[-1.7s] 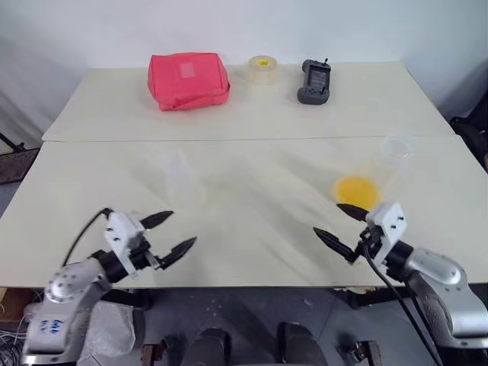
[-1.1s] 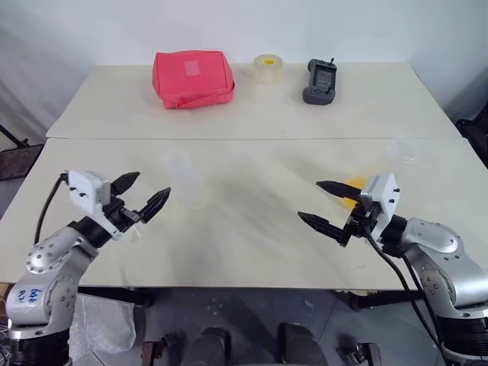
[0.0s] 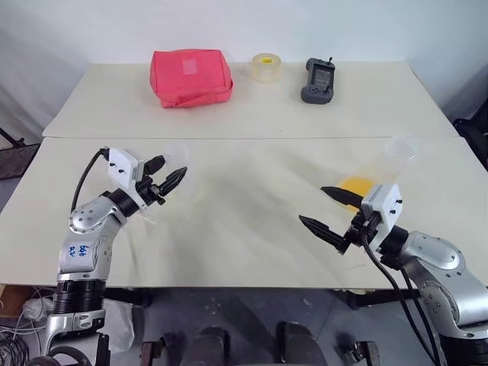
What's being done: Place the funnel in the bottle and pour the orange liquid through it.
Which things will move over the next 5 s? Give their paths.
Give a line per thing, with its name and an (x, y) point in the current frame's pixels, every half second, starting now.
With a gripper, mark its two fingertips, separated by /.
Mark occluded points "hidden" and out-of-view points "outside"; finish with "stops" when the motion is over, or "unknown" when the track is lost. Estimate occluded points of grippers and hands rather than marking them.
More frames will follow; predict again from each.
translucent conical flask: (180, 174) (217, 161) (254, 176) (252, 184) (252, 188) stops
clear funnel: (143, 221) (143, 221) (143, 221) (143, 221) (143, 221) (143, 221) (143, 221) (143, 221) (137, 219) (132, 219) (127, 220)
left gripper: (163, 156)/(187, 167) (207, 143)/(228, 160) (245, 157)/(260, 177) (244, 168)/(257, 195) (219, 168)/(233, 197) (142, 171)/(170, 194) (95, 213)/(135, 220) (115, 232)/(152, 233) (114, 226)/(151, 225) (108, 219)/(141, 219) (103, 214)/(130, 214)
right gripper: (298, 216)/(320, 188) (310, 219)/(330, 189) (317, 216)/(338, 185) (317, 220)/(338, 189) (316, 228)/(333, 194) (301, 227)/(312, 192) (287, 228)/(293, 195) (285, 235)/(287, 198) (282, 243)/(282, 203) (280, 242)/(280, 202) (279, 240)/(281, 201)

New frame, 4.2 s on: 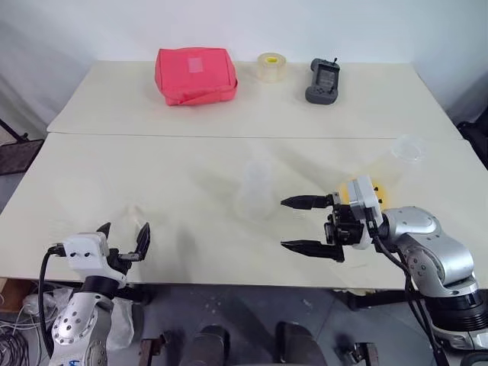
clear funnel: (134, 219) (130, 219) (127, 220) (126, 222) (117, 219) (113, 207) (128, 183) (148, 186) (134, 184) (123, 180) (124, 180)
left gripper: (111, 222)/(148, 222) (106, 217)/(137, 217) (103, 214)/(126, 214) (101, 219)/(117, 219) (75, 226)/(109, 226) (79, 232)/(112, 231) (72, 217)/(105, 217) (92, 210)/(124, 211) (103, 199)/(136, 199) (98, 178)/(132, 177) (97, 162)/(131, 160)
right gripper: (280, 242)/(280, 202) (279, 241)/(281, 201) (279, 240)/(282, 200) (280, 238)/(283, 199) (283, 237)/(285, 199) (283, 235)/(285, 196) (288, 238)/(290, 199) (291, 236)/(294, 197) stops

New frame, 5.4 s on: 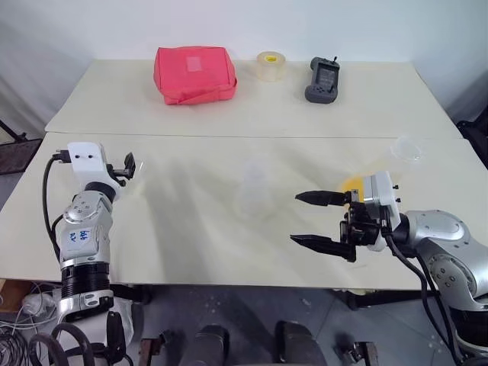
clear funnel: (128, 179) (129, 174) (140, 178) (144, 185) (145, 196) (148, 207) (146, 207) (137, 207) (140, 192) (144, 176) (182, 143)
left gripper: (98, 153)/(131, 152) (118, 159)/(150, 162) (128, 178)/(158, 181) (138, 179)/(167, 185) (140, 188)/(169, 193) (141, 201)/(170, 207) (134, 204)/(163, 208) (127, 198)/(156, 200) (135, 184)/(155, 185) (143, 170)/(155, 170) (188, 140)/(192, 143)
right gripper: (290, 236)/(295, 197) (294, 237)/(300, 198) (294, 234)/(298, 192) (294, 227)/(300, 185) (298, 229)/(303, 186) (300, 226)/(306, 185) (292, 220)/(297, 177) (284, 218)/(290, 175) (286, 216)/(293, 171) (289, 213)/(295, 167) (291, 213)/(301, 169)

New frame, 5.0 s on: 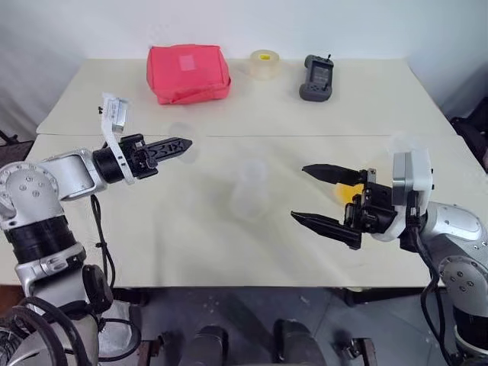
clear funnel: (182, 143) (202, 126) (226, 135) (237, 147) (246, 156) (249, 159) stops
large clear plastic bottle: (375, 175) (375, 175) (375, 175) (375, 175) (375, 175) (375, 175) (375, 175) (375, 175) (370, 170) (373, 170) (368, 144)
left gripper: (188, 140)/(192, 143) (207, 130)/(210, 133) (229, 140)/(232, 145) (236, 145)/(243, 148) (242, 146)/(254, 146) (221, 128)/(233, 121) (180, 124)/(196, 137) (193, 145)/(195, 181) (194, 149)/(197, 185) (195, 153)/(196, 190) (197, 155)/(199, 190)
right gripper: (291, 213)/(301, 169) (294, 219)/(308, 175) (294, 218)/(307, 172) (295, 219)/(311, 176) (296, 220)/(314, 178) (314, 207)/(340, 169) (351, 188)/(391, 164) (385, 181)/(437, 173) (384, 159)/(429, 154) (366, 143)/(408, 141) (359, 117)/(396, 116)

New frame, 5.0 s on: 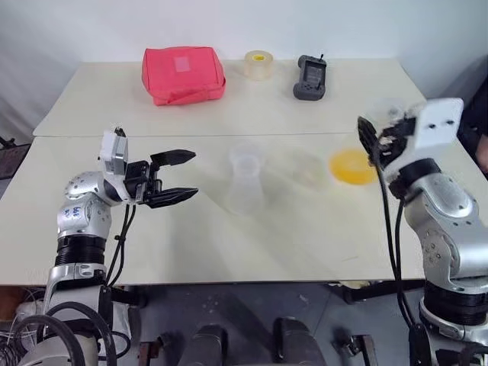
large clear plastic bottle: (368, 144) (328, 126) (300, 107) (290, 101) (288, 96) (288, 91) (289, 85) (290, 78) stops
right gripper: (359, 117)/(396, 116) (299, 126)/(323, 94) (263, 137)/(268, 100) (255, 144)/(254, 106) (254, 145)/(250, 108) (254, 145)/(247, 110) (255, 141)/(247, 107) (256, 136)/(248, 102) stops

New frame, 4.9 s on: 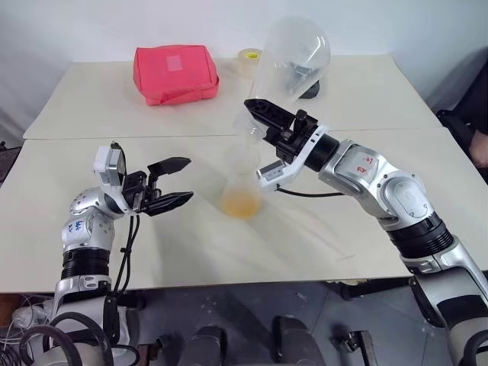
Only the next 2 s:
large clear plastic bottle: (287, 73) (295, 88) (355, 107) (339, 135) (323, 164)
left gripper: (191, 160)/(194, 194) (195, 147)/(198, 179) (197, 151)/(201, 181) (193, 147)/(201, 172) (189, 143)/(201, 163)
right gripper: (255, 136)/(244, 101) (255, 133)/(257, 94) (345, 77)/(385, 75) (339, 97)/(379, 90) (333, 117)/(373, 105)

